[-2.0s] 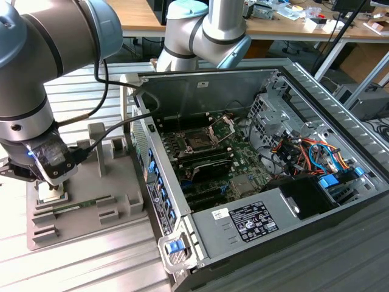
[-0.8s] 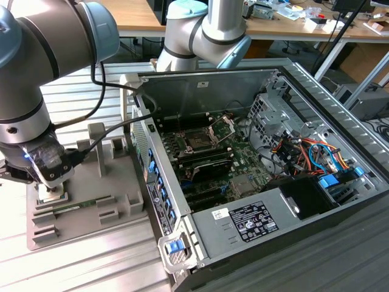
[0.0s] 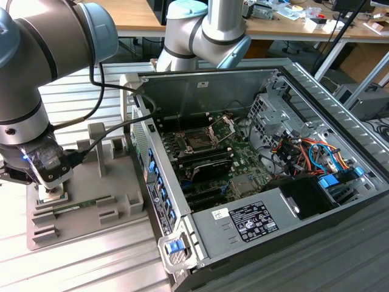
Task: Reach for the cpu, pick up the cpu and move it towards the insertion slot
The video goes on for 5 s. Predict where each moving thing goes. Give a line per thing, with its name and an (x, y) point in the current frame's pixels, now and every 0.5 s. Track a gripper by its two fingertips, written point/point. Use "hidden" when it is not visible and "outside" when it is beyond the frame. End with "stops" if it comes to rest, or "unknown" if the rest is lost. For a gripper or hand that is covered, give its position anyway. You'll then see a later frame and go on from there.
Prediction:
gripper: (50, 185)/(50, 186) (50, 185)/(50, 186) (50, 185)/(50, 186) (57, 184)/(43, 187) (64, 182)/(35, 188) stops

